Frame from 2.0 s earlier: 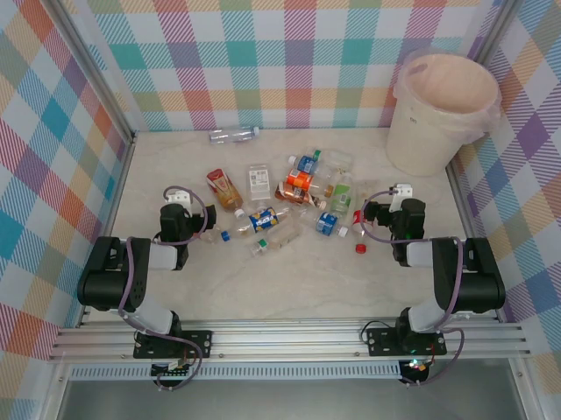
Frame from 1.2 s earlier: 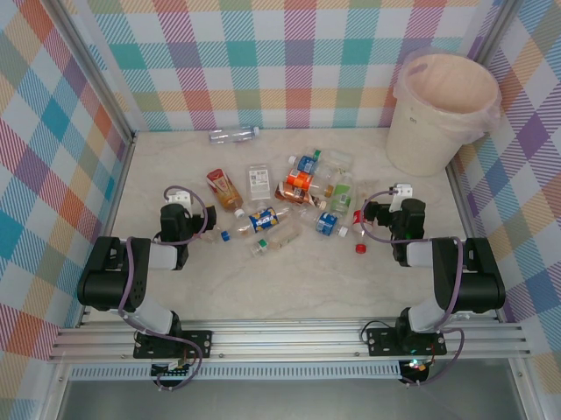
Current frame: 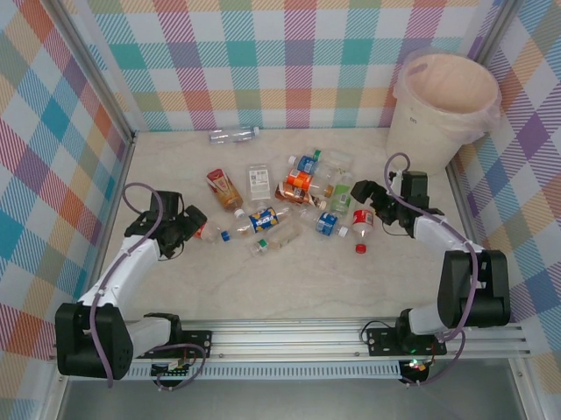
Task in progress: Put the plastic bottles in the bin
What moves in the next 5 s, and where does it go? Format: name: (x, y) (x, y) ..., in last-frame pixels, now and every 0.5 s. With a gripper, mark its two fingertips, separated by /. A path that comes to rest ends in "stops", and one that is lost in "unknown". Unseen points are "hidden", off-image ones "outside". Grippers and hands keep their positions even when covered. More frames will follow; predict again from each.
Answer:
clear bottle with orange label and orange cap: (198, 228) (198, 228) (199, 228) (198, 223) (225, 213) (261, 202) (278, 197) (286, 196) (331, 161) (388, 94) (428, 69)
robot's left gripper: (176, 242)/(198, 220) (177, 244)/(194, 219) (183, 230)/(194, 213) (185, 224)/(195, 212) (202, 197)/(213, 187) (261, 187)/(271, 181) (278, 185)/(287, 178) (277, 187)/(288, 178) (235, 186)/(259, 168) (204, 201)/(227, 179) (202, 206)/(225, 183)
robot's right gripper: (353, 191)/(370, 206) (352, 187)/(370, 202) (356, 182)/(377, 191) (324, 205)/(343, 207) (293, 221)/(311, 220) (277, 225)/(292, 223) (269, 214)/(282, 213) (271, 209)/(280, 208) (313, 189)/(324, 191) (373, 101)/(388, 106) (412, 72)/(426, 79)

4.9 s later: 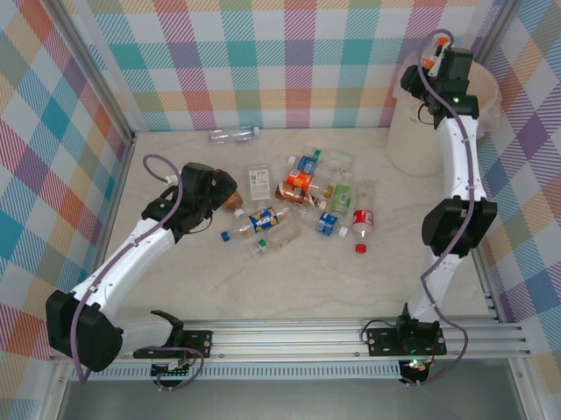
clear bottle with orange label and orange cap: (428, 67) (431, 77) (420, 89) hidden hidden hidden hidden hidden hidden hidden hidden
cola bottle with red label and red cap: (363, 216) (363, 216) (363, 216) (363, 216) (363, 216) (363, 216) (363, 216) (363, 216) (363, 216) (365, 217) (368, 194)
cream bin with plastic liner: (441, 112) (440, 113) (428, 118) (422, 122) stops
robot's left gripper: (202, 206)/(226, 183) (203, 208)/(226, 186) (206, 214)/(229, 192) (207, 214)/(230, 192) (204, 216)/(227, 194) (201, 223)/(223, 200) (206, 220)/(226, 197) (207, 221)/(227, 198) (209, 225)/(229, 201) stops
robot's right gripper: (408, 75)/(422, 82) (417, 81)/(431, 88) (402, 97)/(415, 103) (390, 100)/(406, 110) (392, 88)/(414, 100) (392, 105)/(417, 118) (358, 189)/(386, 200) (358, 199)/(382, 207) (355, 197)/(379, 204) (356, 207)/(375, 213) (360, 196)/(375, 199)

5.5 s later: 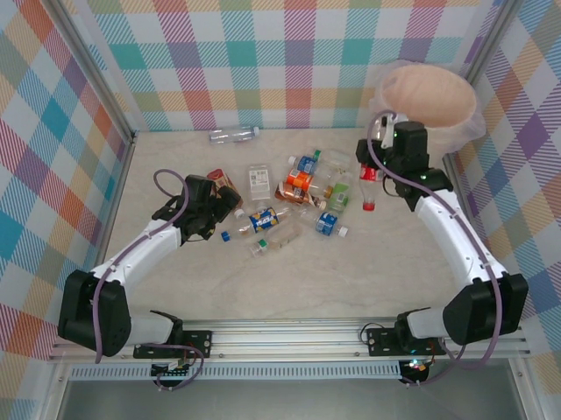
cola bottle with red label and red cap: (371, 165) (410, 100) (430, 68) (425, 78) hidden hidden hidden hidden hidden hidden hidden
robot's left gripper: (214, 223)/(233, 199) (213, 220)/(232, 197) (212, 222)/(231, 199) (211, 225)/(230, 201) (209, 225)/(229, 202) (209, 226)/(230, 203) (210, 226)/(230, 203) (216, 220)/(237, 198) (210, 201)/(236, 186) (214, 205)/(237, 192) (213, 207)/(229, 198)
robot's right gripper: (363, 144)/(379, 146) (398, 60)/(416, 62) (427, 43)/(445, 47) (420, 71)/(436, 74) (404, 77)/(427, 80) (401, 74)/(429, 80) (385, 95)/(413, 102) (346, 148)/(371, 149) (340, 164)/(366, 165) stops

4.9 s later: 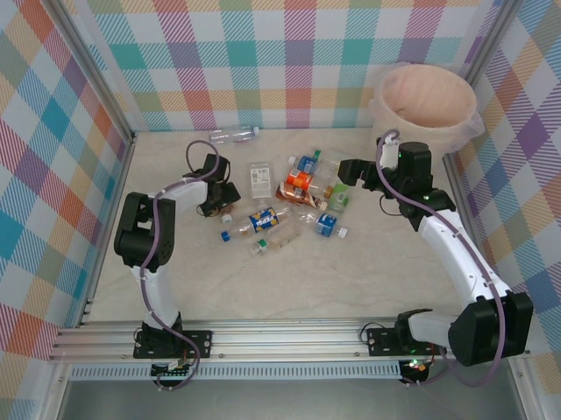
gold and red tea bottle with white cap: (222, 194) (245, 193) (268, 193) (285, 192) (291, 191) (298, 191) (315, 190) (343, 155) (371, 136) (399, 122) (426, 109)
robot's left gripper: (213, 207)/(231, 198) (210, 191)/(226, 184) (259, 196)/(276, 196) (281, 197)/(298, 200) (288, 198)/(304, 202) (286, 196)/(309, 201) (262, 188)/(292, 187) (215, 198)/(246, 185) (209, 203)/(239, 189) (210, 205)/(240, 190) (206, 211)/(236, 195)
robot's right gripper: (341, 166)/(366, 168) (337, 161)/(362, 169) (309, 160)/(327, 172) (291, 169)/(308, 179) (288, 171)/(299, 178) (291, 173)/(303, 179) (306, 172)/(320, 178) (337, 140)/(357, 142) (397, 75)/(419, 81) (431, 70)/(453, 79) (429, 92)/(451, 98)

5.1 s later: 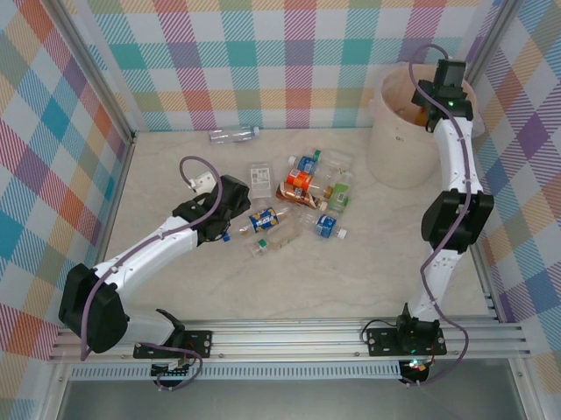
clear bottle with blue label and white cap: (322, 224) (322, 224) (322, 224) (322, 224) (322, 224) (322, 224) (325, 229) (328, 236) (328, 232) (333, 210) (333, 169)
robot's left gripper: (205, 211)/(235, 195) (203, 213)/(232, 197) (204, 216)/(232, 199) (206, 218)/(234, 201) (209, 222)/(237, 205) (210, 223)/(237, 206) (210, 223)/(237, 206) (210, 223)/(237, 206) (212, 223)/(239, 206) (212, 219)/(240, 201) (219, 214)/(245, 198)
robot's right gripper: (425, 91)/(451, 98) (416, 88)/(445, 97) (405, 95)/(439, 105) (362, 139)/(389, 141) (316, 198)/(341, 194) (307, 219)/(327, 206) (314, 226)/(332, 216) (313, 238)/(336, 230) (316, 235)/(332, 229) (319, 211)/(336, 205) (321, 170)/(338, 167)

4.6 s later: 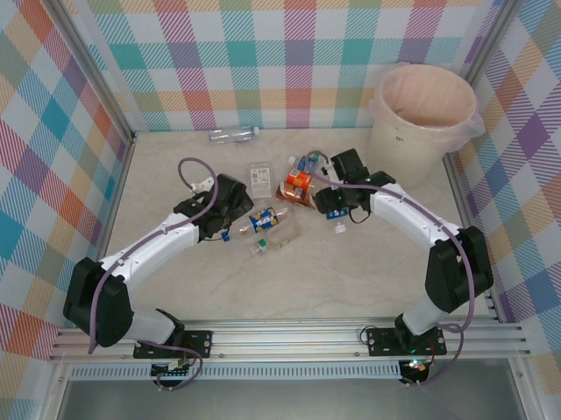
clear bottle with blue label and white cap: (335, 204) (332, 157) (359, 92) (425, 73) hidden hidden hidden hidden hidden hidden hidden
robot's left gripper: (213, 217)/(240, 200) (221, 211)/(247, 195) (243, 199)/(268, 193) (245, 201)/(270, 195) (248, 205)/(272, 198) (243, 213)/(268, 206) (241, 222)/(269, 221) (251, 227)/(280, 236) (253, 233)/(279, 245) (258, 242)/(275, 254) (263, 249)/(272, 257)
robot's right gripper: (322, 203)/(339, 197) (321, 153)/(338, 151) (349, 86)/(368, 86) (421, 62)/(440, 69) (440, 77)/(461, 80) (442, 84)/(472, 89) (435, 87)/(471, 94) (395, 98)/(427, 109) (345, 130)/(371, 139) (346, 131)/(371, 141) (348, 139)/(373, 149)

